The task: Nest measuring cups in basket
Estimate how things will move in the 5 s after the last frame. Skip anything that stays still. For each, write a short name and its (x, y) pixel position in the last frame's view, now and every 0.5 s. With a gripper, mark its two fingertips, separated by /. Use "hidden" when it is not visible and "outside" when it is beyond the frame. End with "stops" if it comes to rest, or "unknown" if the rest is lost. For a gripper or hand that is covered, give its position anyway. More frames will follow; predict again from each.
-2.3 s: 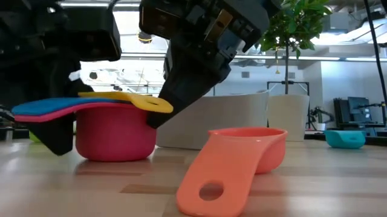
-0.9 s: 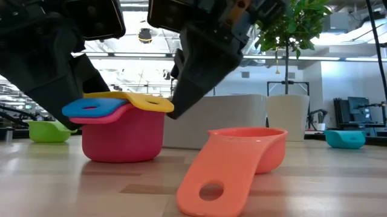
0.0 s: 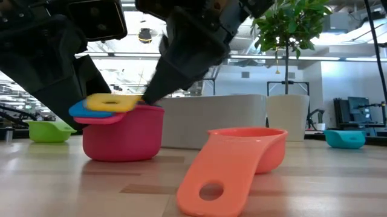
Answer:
green measuring cup: (51, 131) (51, 131) (50, 130) (50, 130) (50, 130) (58, 127) (86, 125) hidden hidden hidden (89, 131)
robot's left gripper: (83, 127)/(83, 127) (63, 96)/(63, 96) (89, 65)/(90, 64) (38, 115)/(50, 117) (35, 121)/(46, 125) (36, 131)/(43, 136) (72, 106)/(77, 110) (84, 103)/(89, 107) (99, 114)/(103, 116) (86, 120)/(91, 123) (90, 129)/(91, 129)
robot's right gripper: (147, 98)/(147, 98) (154, 88)/(154, 89) (197, 38)/(197, 39) (240, 39)/(237, 46) (242, 48)/(239, 55) (241, 48)/(238, 55) (241, 48)/(238, 55) (242, 52)/(240, 59) (245, 57)/(242, 64) (247, 60)/(245, 67) (247, 60)/(244, 66)

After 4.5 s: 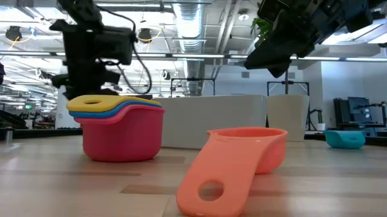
green measuring cup: hidden (89, 131) (138, 74) (136, 17) (121, 43) (118, 62) (120, 85) (121, 106) stops
robot's left gripper: (86, 120)/(91, 123) (90, 129)/(91, 129) (134, 79)/(135, 79) (125, 34)/(125, 34) (110, 69)/(110, 69) (105, 75)/(106, 75) (101, 81)/(116, 72) (133, 88)/(143, 84) (165, 63)/(170, 61) (171, 41)/(175, 41) (159, 47)/(160, 47)
robot's right gripper: (247, 60)/(245, 67) (247, 60)/(244, 66) (247, 78)/(246, 82) (247, 79)/(247, 84) (248, 73)/(248, 78) (251, 76)/(250, 81) (251, 75)/(251, 80) (256, 65)/(254, 71) (280, 23)/(273, 30) (265, 80)/(262, 82) (304, 100)/(303, 101)

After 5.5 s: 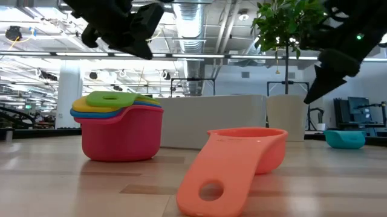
teal measuring cup: (345, 139) (345, 139) (345, 139) (345, 134) (327, 111) (246, 88) (166, 65) (131, 71) (127, 72) (113, 94) (110, 100)
robot's left gripper: (151, 58)/(151, 58) (144, 78)/(144, 78) (146, 101)/(146, 101) (146, 101)/(146, 101) (141, 101)/(141, 101) (129, 91)/(129, 91) (126, 78)/(126, 78) stops
robot's right gripper: (304, 103)/(305, 102) (319, 115)/(320, 115) (335, 126)/(342, 125) (348, 137)/(350, 136) (313, 85)/(313, 85) (219, 14)/(219, 15) (155, 43)/(156, 44) (143, 81)/(146, 85) (139, 75)/(142, 80) (134, 68)/(145, 83) (168, 29)/(173, 53)

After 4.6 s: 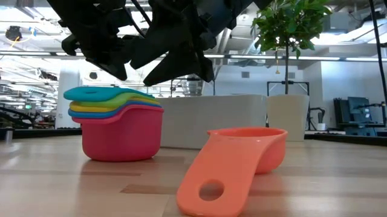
orange measuring cup: (232, 166) (232, 166) (232, 166) (232, 166) (232, 166) (232, 166) (220, 120) (206, 61) (148, 7) (136, 22) (127, 44)
white plastic basket: (210, 123) (210, 123) (210, 123) (210, 123) (210, 123) (210, 123) (215, 123) (221, 123) stops
robot's left gripper: (124, 79)/(124, 79) (127, 80)/(127, 80) (131, 76)/(131, 76) (129, 87)/(129, 87) (133, 84)/(133, 84) (135, 82)/(135, 82) (135, 82)/(135, 82) (130, 86)/(130, 86) (104, 83)/(104, 83) (101, 82)/(101, 82) (105, 82)/(105, 82)
robot's right gripper: (132, 66)/(146, 84) (185, 23)/(187, 47) (293, 63)/(285, 79) outside (386, 90)/(360, 100) (244, 85)/(234, 95) (236, 141)/(224, 143) (199, 76)/(198, 77) (147, 12)/(146, 12) (134, 27)/(134, 27) (128, 63)/(128, 63)

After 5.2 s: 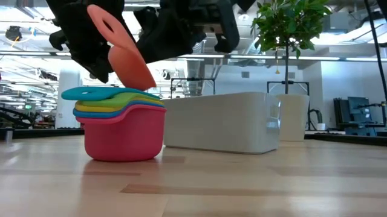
teal measuring cup: (111, 100) (112, 100) (112, 100) (112, 100) (113, 100) (115, 100) (120, 101) stops
orange measuring cup: (125, 54) (146, 98) (147, 98) (147, 98) (144, 98) (136, 96) (129, 95) stops
robot's left gripper: (106, 82)/(106, 82) (107, 82)/(107, 82) (105, 82)/(105, 82) (64, 94)/(64, 94) (73, 100)/(73, 100) (65, 137)/(65, 137) (87, 100)/(87, 100) (95, 39)/(95, 39) (149, 11)/(149, 11) (242, 1)/outside (326, 34)/(342, 26)
robot's right gripper: (130, 64)/(129, 64) (133, 65)/(126, 65) (165, 61)/(159, 67) (204, 87)/(202, 88) (189, 115)/(188, 115) (179, 112)/(178, 112) (154, 85)/(153, 85) (173, 69)/(172, 69) (234, 49)/(234, 50) (300, 40)/(298, 41) outside

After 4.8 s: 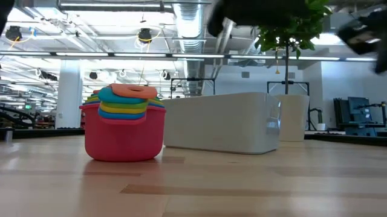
purple measuring spoon: hidden hidden hidden hidden (382, 153) (326, 153) (324, 154) (324, 154) (323, 155) (332, 161) (336, 152)
robot's left gripper: (292, 21)/(305, 12) (365, 64)/(386, 58) (381, 78)/outside (374, 88)/outside (365, 91)/(383, 86) (342, 108)/(358, 106) (312, 112)/(332, 109) (277, 126)/(299, 124) (265, 146)/(287, 145) (271, 145)/(281, 145) (278, 131)/(278, 131)
robot's right gripper: (384, 72)/(380, 73) outside outside outside outside outside outside outside outside stops

